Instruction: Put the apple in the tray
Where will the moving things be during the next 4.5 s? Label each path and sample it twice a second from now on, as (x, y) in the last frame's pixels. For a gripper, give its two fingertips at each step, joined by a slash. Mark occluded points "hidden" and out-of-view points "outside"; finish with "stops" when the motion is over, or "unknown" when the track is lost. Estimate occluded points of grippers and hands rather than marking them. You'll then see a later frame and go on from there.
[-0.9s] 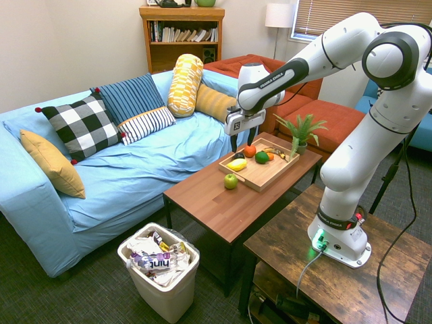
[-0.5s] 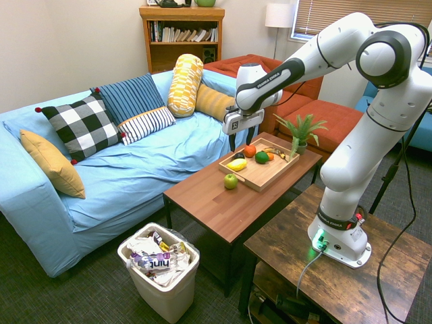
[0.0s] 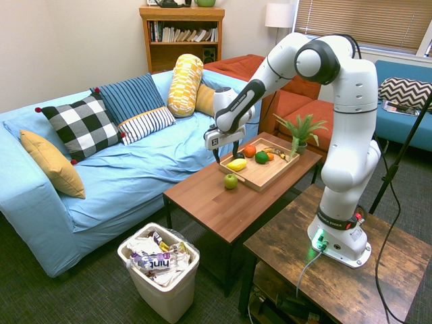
green apple: (231, 182) (231, 182) (231, 182) (231, 181) (230, 180) (236, 165) (256, 160) (263, 163) (264, 168) (263, 169)
robot gripper: (219, 163)/(235, 157) (222, 172)/(238, 166) (224, 180)/(239, 174) (225, 184)/(239, 178) (224, 184)/(237, 178) (230, 169)/(243, 163) (250, 163)/(263, 159) (257, 166)/(270, 163) (258, 171)/(271, 167) (256, 169)/(271, 167)

